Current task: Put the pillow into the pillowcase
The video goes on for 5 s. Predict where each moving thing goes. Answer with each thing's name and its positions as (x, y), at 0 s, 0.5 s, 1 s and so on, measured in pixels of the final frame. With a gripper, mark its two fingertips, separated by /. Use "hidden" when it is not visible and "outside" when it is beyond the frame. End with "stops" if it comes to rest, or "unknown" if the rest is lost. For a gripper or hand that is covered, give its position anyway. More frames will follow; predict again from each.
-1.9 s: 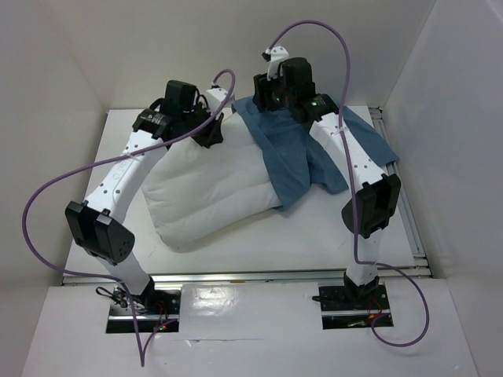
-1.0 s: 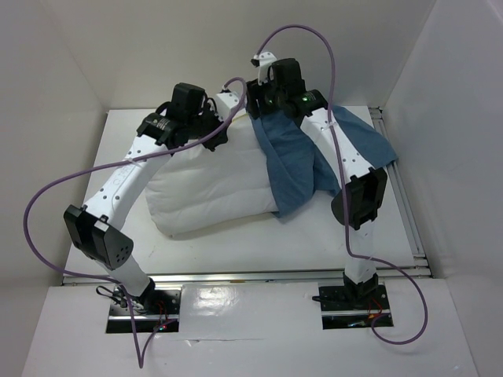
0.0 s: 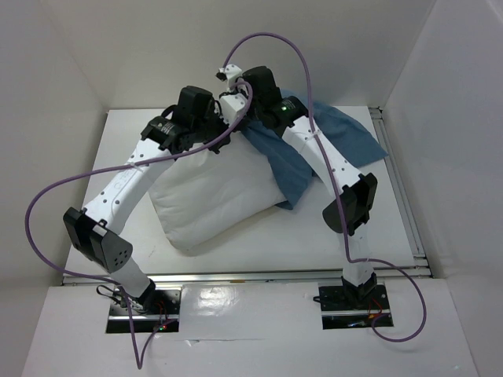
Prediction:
white pillow with yellow band: (225, 177) (227, 177) (228, 174) (228, 174) (228, 174) (229, 172) (242, 159) (248, 153) (247, 155) (244, 154) (246, 147)
blue pillowcase: (313, 145) (310, 149) (301, 151) (301, 151) (301, 151) (302, 150) (316, 137) (327, 132) (328, 132) (329, 136) (327, 156)
robot's left gripper: (229, 140)/(229, 140) (227, 145)/(227, 145) (188, 121)/(207, 130) (223, 183)/(233, 206) (208, 201)/(216, 223) (220, 207)/(220, 208) (236, 176)/(236, 176) (241, 167)/(241, 167) (240, 170)/(240, 170) (235, 160)/(235, 160) (226, 143)/(226, 143)
robot's right gripper: (218, 124)/(218, 124) (246, 93)/(269, 84) (269, 103)/(292, 92) (287, 136)/(309, 126) (287, 142)/(309, 131) (288, 150)/(309, 140) (293, 163)/(314, 152) (303, 151)/(326, 143) (312, 136)/(312, 136) (259, 149)/(259, 149) (248, 159)/(248, 159)

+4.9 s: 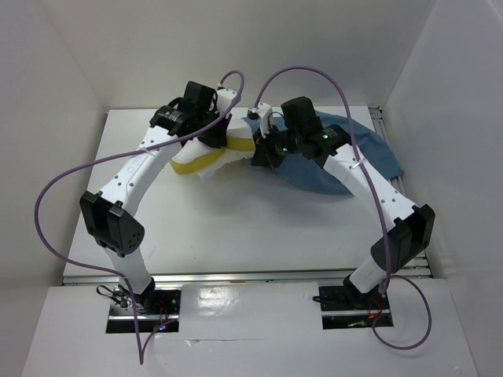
white pillow with yellow band: (247, 146) (244, 150) (244, 162) (246, 180) (246, 185) (246, 185) (246, 196) (245, 185) (251, 182) (254, 180) (256, 181)
blue pillowcase: (327, 154) (325, 163) (318, 172) (311, 177) (311, 182) (311, 182) (312, 185) (317, 181) (327, 181) stops
robot's left gripper: (225, 142)/(225, 142) (225, 143)/(225, 143) (227, 156)/(227, 156) (216, 194)/(227, 204) (196, 135)/(218, 150) (185, 150)/(202, 157) (199, 176)/(199, 176) (204, 144)/(204, 144) (221, 137)/(221, 137) (225, 136)/(225, 136) (225, 138)/(225, 138)
robot's right gripper: (251, 163)/(251, 163) (227, 154)/(227, 154) (225, 161)/(236, 145) (263, 107)/(282, 94) (256, 133)/(270, 125) (254, 132)/(268, 123) (253, 136)/(267, 127) (246, 125)/(260, 118) (254, 123)/(254, 123) (241, 126)/(249, 120) (268, 126)/(273, 124)

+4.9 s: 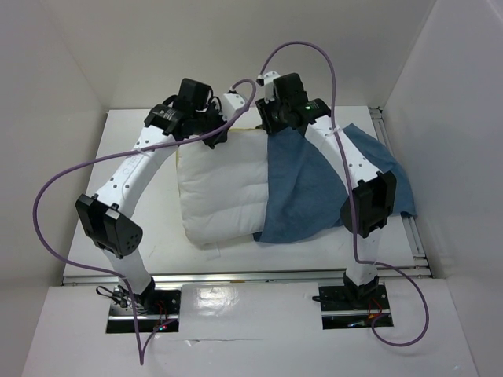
white pillow with yellow band: (256, 181) (253, 177) (249, 173) (253, 170) (256, 170) (251, 169) (244, 167) (245, 167) (249, 170) stops
blue pillowcase: (329, 183) (323, 179) (318, 174) (317, 170) (315, 169) (311, 166) (303, 165) (300, 165) (297, 165) (293, 165) (293, 165)
robot's left gripper: (225, 138)/(225, 138) (225, 138)/(225, 138) (215, 133)/(215, 133) (224, 128)/(224, 128) (226, 129)/(226, 129) (223, 130)/(223, 130) (216, 128)/(216, 128) (214, 128)/(214, 128) (212, 139)/(212, 139) (179, 125)/(200, 133) (187, 185)/(203, 207)
robot's right gripper: (265, 127)/(273, 123) (259, 119)/(259, 119) (231, 116)/(231, 116) (258, 106)/(277, 99) (306, 113)/(310, 113) (285, 110)/(285, 110) (248, 119)/(248, 119) (234, 118)/(234, 118) (253, 105)/(273, 99) (265, 114)/(285, 103) (274, 134)/(293, 122)

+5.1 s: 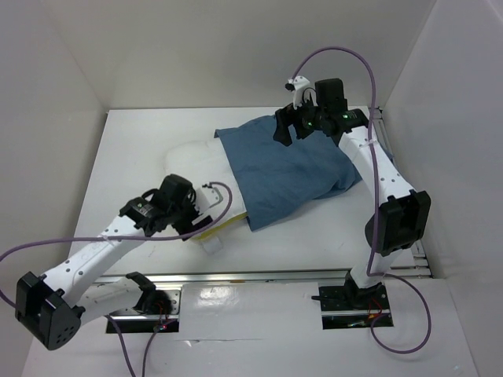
white pillow with yellow band: (249, 173) (249, 173) (249, 173) (253, 168) (262, 161) (272, 137) (272, 132) (270, 131) (267, 130) (265, 133) (268, 148)
blue pillowcase: (293, 165) (293, 165) (293, 165) (297, 162) (306, 155) (320, 130) (326, 123) (327, 121) (328, 116) (324, 118) (322, 164)
robot's left gripper: (180, 204)/(195, 228) (181, 208)/(192, 233) (195, 214)/(205, 239) (198, 209)/(206, 227) (214, 203)/(215, 203) (238, 147)/(238, 147) (237, 145)/(238, 145) (233, 145)/(233, 146) (233, 149)/(233, 149) (230, 151)/(230, 151) (225, 138)/(226, 138)
robot's right gripper: (275, 137)/(293, 125) (275, 137)/(294, 125) (274, 138)/(293, 126) (275, 141)/(294, 130) (275, 143)/(292, 133) (281, 139)/(299, 126) (279, 150)/(299, 140) (270, 146)/(290, 139) (277, 126)/(277, 126) (252, 112)/(252, 112) (219, 133)/(219, 133)

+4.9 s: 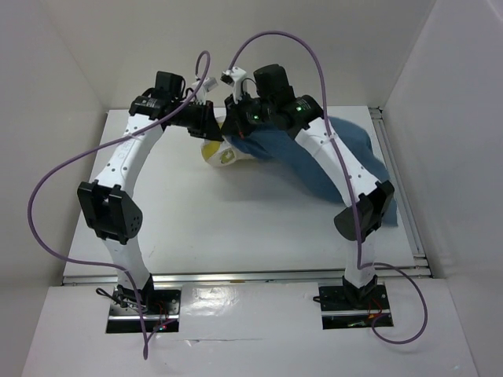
white pillow with yellow band: (268, 147) (269, 159) (270, 161) (270, 164) (261, 174) (261, 172) (272, 181) (276, 185) stops
blue pillowcase: (324, 161) (311, 186) (311, 191) (308, 195) (297, 199) (302, 190) (314, 189) (319, 191) stops
robot's left gripper: (225, 138)/(226, 138) (227, 147)/(227, 147) (232, 147)/(233, 147) (233, 145)/(233, 145) (204, 154)/(204, 154) (202, 174)/(202, 174) (222, 196)/(224, 198) (199, 173)/(218, 188) (205, 139)/(221, 141) (212, 151)/(223, 148) (209, 151)/(220, 148)
robot's right gripper: (220, 132)/(220, 132) (208, 145)/(208, 145) (204, 146)/(204, 146) (204, 147)/(204, 147) (190, 168)/(195, 158) (206, 148)/(217, 132) (239, 113)/(257, 97) (259, 128)/(275, 124) (259, 143)/(267, 141) (257, 159)/(260, 157) (259, 180)/(261, 179)

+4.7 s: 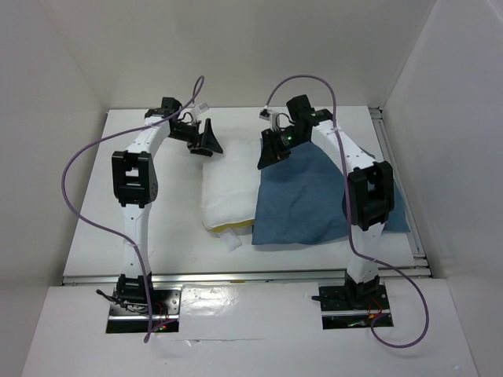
white pillow with yellow band: (276, 185) (276, 186) (276, 187) (276, 190) (278, 193) (277, 181) (271, 172) (269, 174) (270, 185) (261, 172) (250, 167)
blue pillowcase: (319, 191) (320, 192) (321, 193) (324, 195) (327, 200) (325, 193) (317, 181) (315, 183) (321, 191) (311, 185) (300, 181)
robot's left gripper: (213, 155)/(223, 152) (201, 146)/(214, 145) (204, 152)/(214, 148) (217, 163)/(217, 152) (229, 160)/(230, 154) (228, 135)/(228, 135) (222, 123)/(222, 123) (219, 133)/(219, 133) (218, 147)/(218, 147) (217, 133)/(217, 133) (211, 115)/(211, 115)
robot's right gripper: (258, 168)/(260, 167) (258, 186)/(260, 186) (258, 192)/(260, 191) (256, 198)/(257, 197) (253, 199)/(255, 198) (251, 164)/(256, 161) (267, 110)/(276, 104) (247, 122)/(257, 115) (222, 145)/(229, 132) (227, 142)/(236, 129) (219, 136)/(229, 123)

